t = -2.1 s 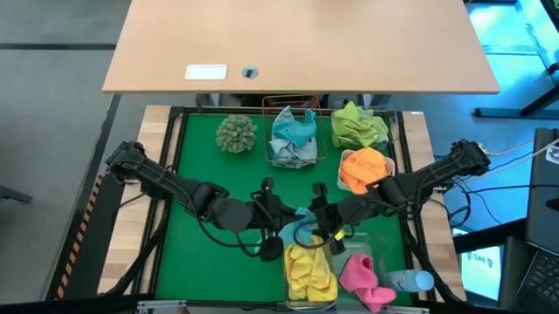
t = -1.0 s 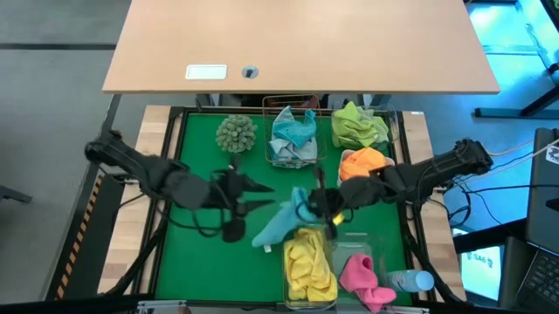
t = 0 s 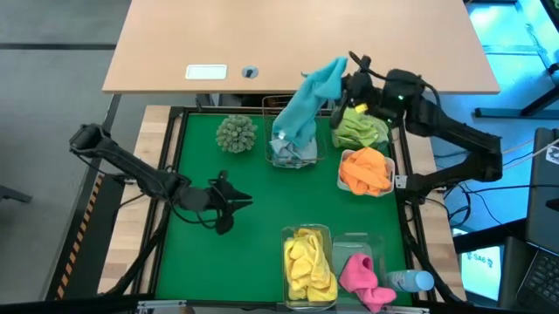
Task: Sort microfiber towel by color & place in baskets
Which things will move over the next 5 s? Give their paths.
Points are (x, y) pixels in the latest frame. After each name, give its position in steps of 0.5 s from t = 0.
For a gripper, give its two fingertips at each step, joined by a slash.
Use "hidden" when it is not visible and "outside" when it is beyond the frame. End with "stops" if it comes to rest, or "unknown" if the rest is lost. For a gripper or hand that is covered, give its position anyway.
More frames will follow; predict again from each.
light blue microfiber towel: (307, 100) (295, 109) (290, 121) (288, 126) (289, 125) (291, 122) (292, 118) stops
robot's left gripper: (252, 198)/(252, 202) (256, 189)/(256, 193) (258, 182)/(257, 186) (257, 171)/(257, 174) (248, 154)/(247, 158) (234, 147)/(233, 151) (222, 156)/(221, 159) (218, 163)/(217, 167) (221, 162)/(221, 165) stops
robot's right gripper: (318, 81)/(318, 80) (296, 87)/(296, 87) (292, 115)/(292, 114) (291, 124)/(293, 120) (297, 125)/(301, 114) (308, 124)/(311, 113) (328, 123)/(331, 111) (347, 137)/(350, 126) (361, 149)/(362, 139) (352, 160)/(353, 150) (348, 163)/(350, 155)

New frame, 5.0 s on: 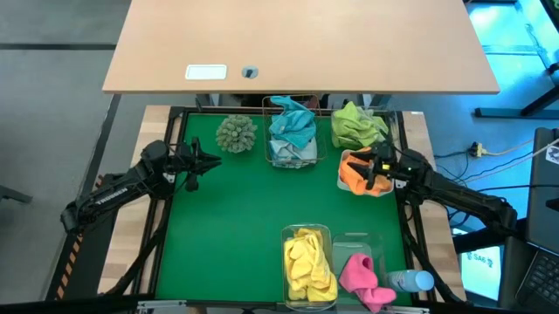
robot's left gripper: (221, 159)/(221, 163) (221, 161)/(221, 164) (219, 171)/(218, 175) (218, 182)/(217, 185) (218, 180)/(217, 184) (221, 167)/(221, 171) stops
robot's right gripper: (348, 163)/(350, 155) (348, 163)/(351, 155) (349, 177)/(349, 167) (353, 186)/(350, 176) stops

